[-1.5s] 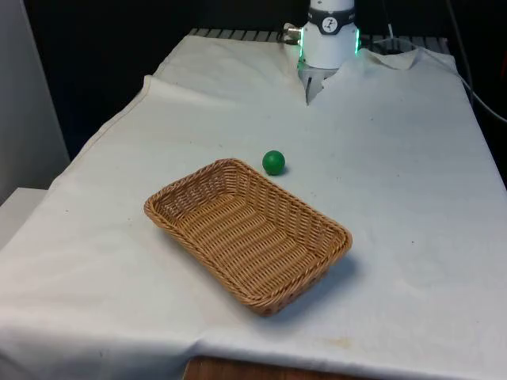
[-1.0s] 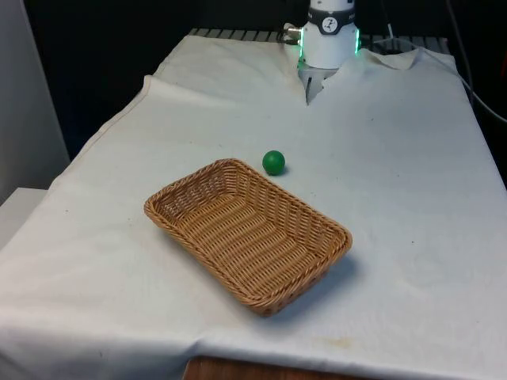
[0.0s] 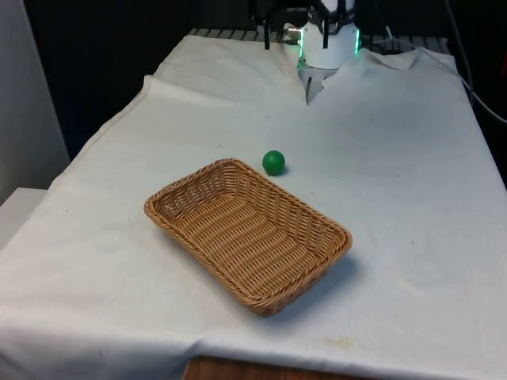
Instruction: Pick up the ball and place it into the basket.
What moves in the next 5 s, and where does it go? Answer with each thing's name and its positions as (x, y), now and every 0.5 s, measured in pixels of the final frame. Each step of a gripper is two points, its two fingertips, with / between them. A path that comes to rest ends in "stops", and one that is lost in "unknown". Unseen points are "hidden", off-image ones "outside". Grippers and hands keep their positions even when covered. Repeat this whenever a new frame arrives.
green ball: (273, 162) (273, 162) (273, 162) (273, 162) (273, 162) (273, 162) (275, 160) (290, 145) (308, 124) (307, 115) (290, 130)
black two-finger gripper: (267, 48)/(326, 47) (257, 77)/(313, 79) (247, 106)/(300, 110) (245, 132)/(295, 138) (248, 156)/(296, 164) (251, 162)/(292, 169) (261, 164)/(287, 169) (276, 150)/(303, 154) (293, 129)/(322, 133) (290, 120)/(321, 124) (273, 134)/(305, 139)

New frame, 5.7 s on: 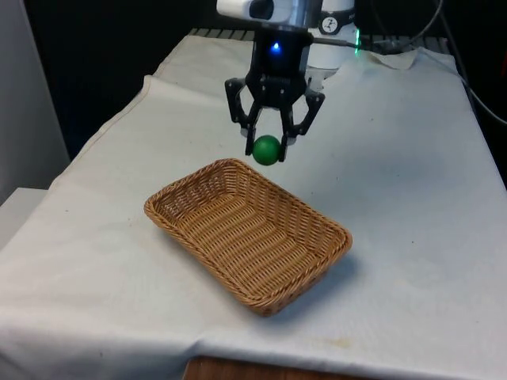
green ball: (266, 150) (255, 182) (244, 215) (242, 231) (246, 236) (250, 242) stops
black two-finger gripper: (248, 154)/(281, 161) (237, 186)/(270, 194) (226, 218)/(258, 227) (224, 220)/(262, 231) (227, 204)/(276, 216) (230, 187)/(290, 201) (248, 161)/(315, 176) (275, 126)/(346, 139) (288, 89)/(360, 100) (288, 65)/(361, 74) (296, 53)/(367, 58)

